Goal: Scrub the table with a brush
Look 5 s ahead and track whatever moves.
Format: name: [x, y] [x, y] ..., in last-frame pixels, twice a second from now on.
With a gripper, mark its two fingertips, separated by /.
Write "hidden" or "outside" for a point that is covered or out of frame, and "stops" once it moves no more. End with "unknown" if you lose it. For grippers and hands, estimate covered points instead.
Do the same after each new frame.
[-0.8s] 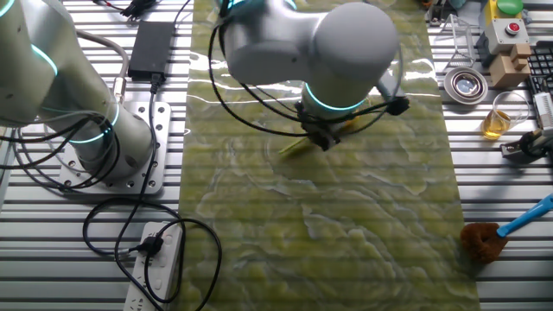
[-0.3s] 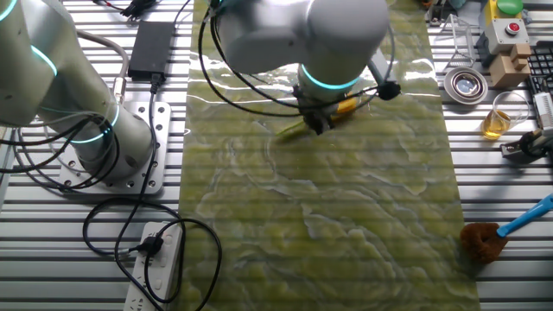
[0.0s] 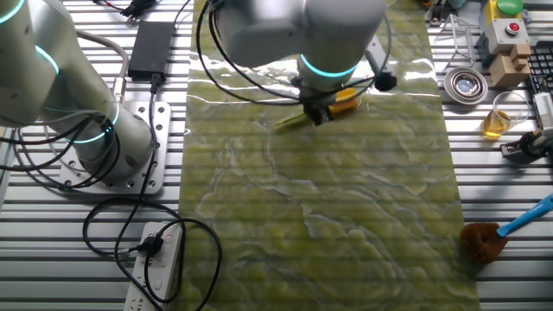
yellow sponge brush with green handle: [324, 109] [344, 97] [348, 105] [351, 116] [346, 116] [337, 112] [333, 101] [329, 88] [328, 80] [332, 85] [339, 98]
gripper: [310, 111]/[311, 112] [327, 101]/[328, 102] [334, 111]/[334, 113] [336, 123]/[337, 124] [323, 132]/[324, 133] [320, 120]/[321, 121] [315, 101]/[316, 103] [312, 89]/[312, 90] [312, 84]/[312, 85] [316, 91]/[317, 92] [323, 110]/[324, 111]

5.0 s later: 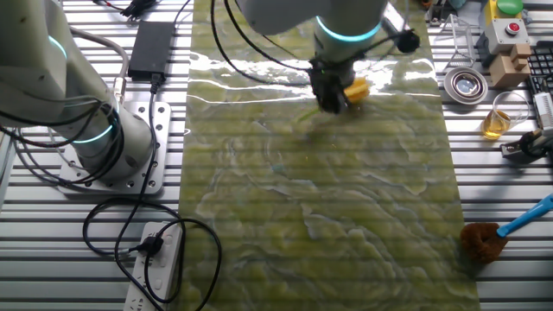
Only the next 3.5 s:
yellow sponge brush with green handle: [339, 98] [337, 101] [335, 104] [333, 99] [331, 87] [335, 88] [337, 90] [336, 96]
gripper: [322, 105]/[323, 106] [324, 130]/[325, 131] [321, 125]/[322, 126] [317, 103]/[318, 104] [314, 93]/[315, 94] [319, 95]/[320, 96] [322, 100]/[323, 101] [321, 104]/[321, 105]

